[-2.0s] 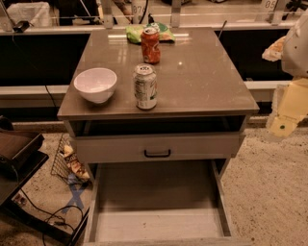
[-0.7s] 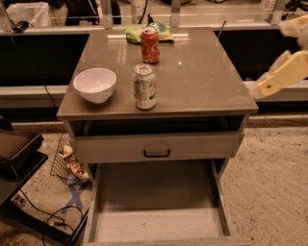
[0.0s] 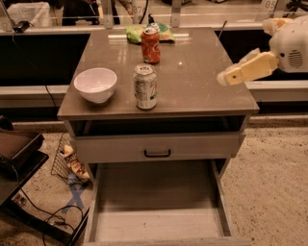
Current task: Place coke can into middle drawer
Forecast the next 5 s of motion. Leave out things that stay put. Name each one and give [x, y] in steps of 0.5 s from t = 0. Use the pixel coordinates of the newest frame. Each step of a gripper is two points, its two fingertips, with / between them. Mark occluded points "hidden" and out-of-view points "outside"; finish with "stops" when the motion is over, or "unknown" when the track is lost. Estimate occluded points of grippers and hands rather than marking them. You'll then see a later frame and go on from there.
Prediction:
red coke can: [151, 46] [151, 46] [151, 46] [151, 46] [151, 46] [151, 46] [151, 46] [149, 46] [147, 46] [148, 40] [160, 26]
robot gripper: [219, 79]/[264, 25] [211, 77]/[258, 25] [192, 70]/[237, 24] [167, 60]/[209, 23] [143, 50]/[180, 21] [133, 49]/[165, 26] [129, 47]/[156, 27] [132, 45]/[149, 31] [135, 43]/[142, 35] [136, 37]/[145, 29] [146, 22]/[155, 13]

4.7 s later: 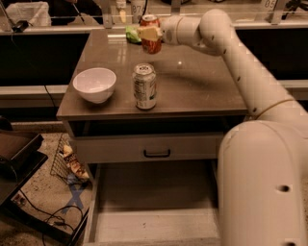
red coke can: [151, 34] [165, 21] [168, 36] [164, 63] [161, 91] [187, 136] [213, 182] [193, 183] [167, 187] [151, 191] [149, 198]
robot gripper: [138, 31]/[147, 23] [150, 18]/[160, 9] [151, 32]/[164, 21] [146, 60]/[164, 46] [141, 88]/[165, 71] [169, 132]/[191, 117] [196, 176]/[218, 163] [177, 178]/[197, 165] [153, 186]/[169, 170] [138, 194]/[150, 175] [136, 202]/[146, 182]

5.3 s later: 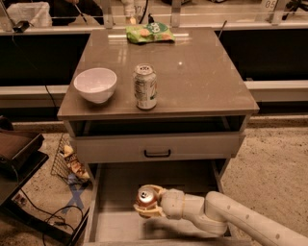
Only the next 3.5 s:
robot gripper: [134, 207]/[143, 187] [134, 206]/[143, 186] [134, 206]/[142, 185] [134, 205]/[141, 185] [134, 206]/[141, 186] [133, 206]/[140, 186] [133, 206]/[140, 186] [131, 207]/[136, 185]

